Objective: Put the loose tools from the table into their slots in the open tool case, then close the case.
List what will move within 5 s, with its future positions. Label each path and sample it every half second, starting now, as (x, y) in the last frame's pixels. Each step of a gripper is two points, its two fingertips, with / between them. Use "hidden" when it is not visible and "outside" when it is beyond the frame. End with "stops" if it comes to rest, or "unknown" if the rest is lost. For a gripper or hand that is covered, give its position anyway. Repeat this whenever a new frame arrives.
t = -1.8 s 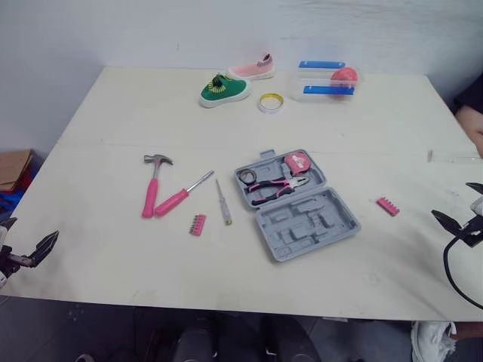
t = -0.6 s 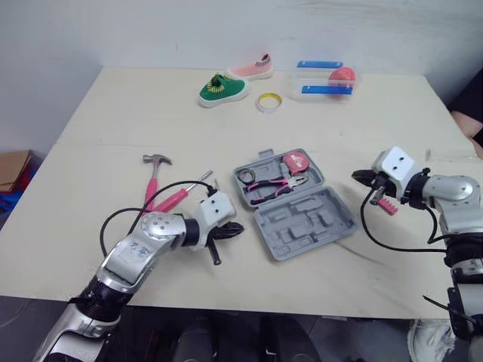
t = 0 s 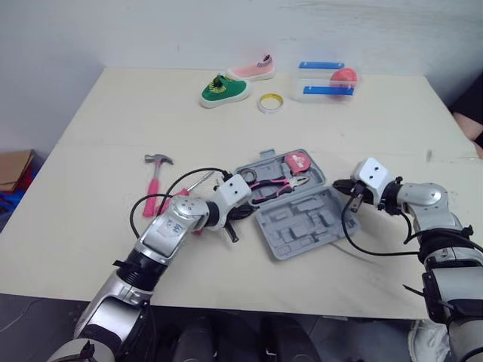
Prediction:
grey tool case: (296, 205) (300, 209) (302, 251) (300, 250) (299, 250) (297, 249) (297, 249) (297, 249) (297, 249) (299, 250) (302, 251)
left gripper: (254, 207)/(255, 210) (260, 206)/(261, 209) (261, 228)/(260, 232) (224, 215)/(228, 230) (186, 202)/(195, 227) (149, 189)/(163, 224) (162, 192)/(180, 222) (175, 195)/(197, 220) (199, 201)/(223, 217) (216, 203)/(234, 211) (222, 200)/(231, 204)
right gripper: (334, 182)/(333, 186) (338, 197)/(338, 201) (344, 250)/(344, 254) (377, 239)/(369, 252) (409, 228)/(393, 250) (442, 216)/(418, 247) (418, 207)/(397, 240) (394, 197)/(376, 233) (373, 200)/(358, 238) (367, 208)/(354, 247) (367, 209)/(355, 250)

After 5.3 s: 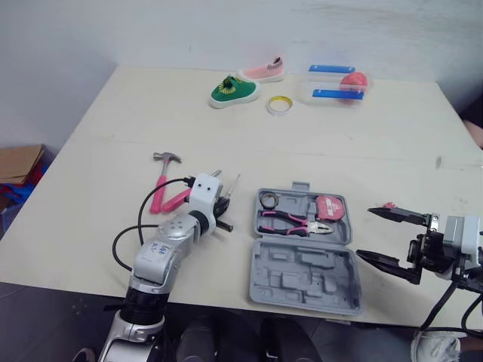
grey tool case: (304, 251) (303, 251) (302, 251) (301, 250) (300, 250) (295, 243) (295, 243) (295, 243) (294, 244) stops
clear tester screwdriver: (228, 195) (250, 213) (272, 232) (289, 247) (288, 248) (287, 241) (287, 241) (287, 241) (285, 242) (283, 243) (281, 243)
pink-handled hammer: (162, 182) (160, 183) (158, 183) (156, 184) (156, 184) (156, 184) (156, 184) (156, 184) (157, 186) stops
left gripper: (226, 198)/(229, 200) (248, 214)/(251, 217) (270, 230)/(272, 235) (287, 243)/(288, 249) (284, 245)/(285, 252) (290, 241)/(289, 254) (294, 233)/(291, 240) (290, 237)/(288, 242) (289, 242)/(287, 247) (280, 238)/(279, 244) (239, 197)/(241, 211)
right gripper: (367, 210)/(355, 252) (381, 218)/(366, 259) (395, 227)/(378, 265) (406, 234)/(386, 271) (406, 234)/(386, 270) (405, 230)/(384, 266) (403, 234)/(382, 269) (401, 237)/(380, 272) (400, 237)/(378, 272) (402, 236)/(379, 271) (412, 234)/(389, 268)

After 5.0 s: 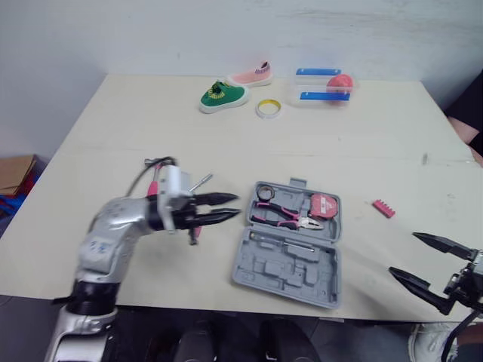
pink-handled hammer: (154, 188) (151, 188) (151, 188) (151, 188) (149, 188) (148, 187) (151, 184) (160, 175) (242, 200) (288, 255) (289, 257)
left gripper: (239, 197)/(241, 211) (53, 188)/(90, 204) (15, 206)/(40, 219) (69, 186)/(104, 200) (117, 179)/(145, 193) (131, 183)/(157, 188) (143, 183)/(160, 188) (155, 176)/(161, 183) (230, 196)/(227, 213) (278, 245)/(275, 259) (285, 247)/(283, 259)
right gripper: (412, 234)/(389, 268) (481, 225)/(445, 256) (473, 237)/(456, 270) (434, 207)/(405, 243) (373, 205)/(353, 247) (353, 215)/(339, 259) (349, 204)/(333, 249) (355, 204)/(338, 246) (380, 215)/(359, 255) (395, 236)/(375, 276) (393, 239)/(373, 278)

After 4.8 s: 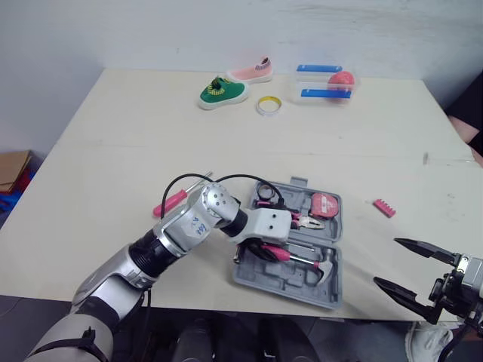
left gripper: (281, 248)/(278, 261) (292, 245)/(290, 255) (303, 241)/(302, 249) (312, 240)/(311, 246) (308, 248)/(307, 254) (304, 255)/(302, 261) (304, 249)/(303, 255) (307, 241)/(305, 247) (232, 188)/(234, 199) (103, 205)/(125, 224) (71, 216)/(99, 234)
right gripper: (393, 239)/(373, 278) (393, 238)/(373, 276) (393, 236)/(372, 275) (394, 236)/(372, 273) (397, 237)/(374, 274) (400, 239)/(376, 276) (402, 243)/(378, 278) (405, 245)/(379, 278) (434, 231)/(406, 265) (475, 234)/(441, 266) (481, 233)/(446, 265)

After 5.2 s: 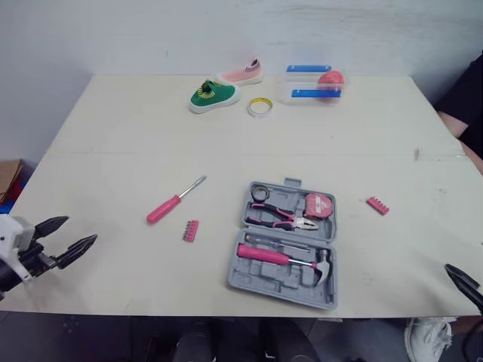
pink bit holder: (191, 231) (194, 229) (194, 229) (194, 229) (202, 235) (214, 244) (227, 254) (234, 264) (248, 259) (253, 260) (254, 260)
left gripper: (69, 217)/(97, 235) (127, 212)/(154, 230) (169, 219)/(198, 231) (185, 225)/(214, 232) (196, 230)/(218, 238) (212, 237)/(224, 250) (228, 244)/(230, 261) (237, 255)/(235, 270) (251, 253)/(249, 266) (255, 255)/(253, 268) (258, 249)/(256, 259)
right gripper: (481, 232)/(445, 265) (402, 218)/(376, 249) (352, 213)/(336, 252) (336, 213)/(325, 256) (335, 213)/(324, 257) (338, 214)/(326, 257) (341, 215)/(328, 257) (342, 226)/(332, 269) (344, 237)/(335, 281) (344, 236)/(334, 280) (348, 242)/(337, 285)

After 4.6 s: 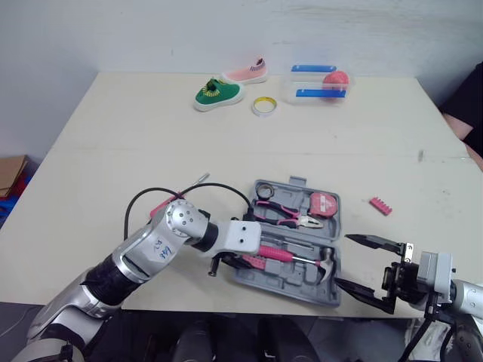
left gripper: (255, 256)/(254, 268) (259, 247)/(257, 257) (262, 238)/(260, 245) (260, 241)/(258, 246) (255, 253)/(253, 258) (237, 226)/(239, 238) (152, 190)/(170, 208) (54, 194)/(90, 205) (123, 175)/(148, 196) (192, 180)/(203, 213) (202, 195)/(210, 231)
right gripper: (344, 235)/(334, 279) (348, 244)/(338, 287) (353, 252)/(343, 295) (355, 253)/(344, 295) (352, 243)/(339, 283) (378, 225)/(357, 261) (440, 220)/(412, 248) (481, 236)/(456, 255) (444, 199)/(409, 215) (396, 189)/(373, 207) (386, 196)/(367, 214)

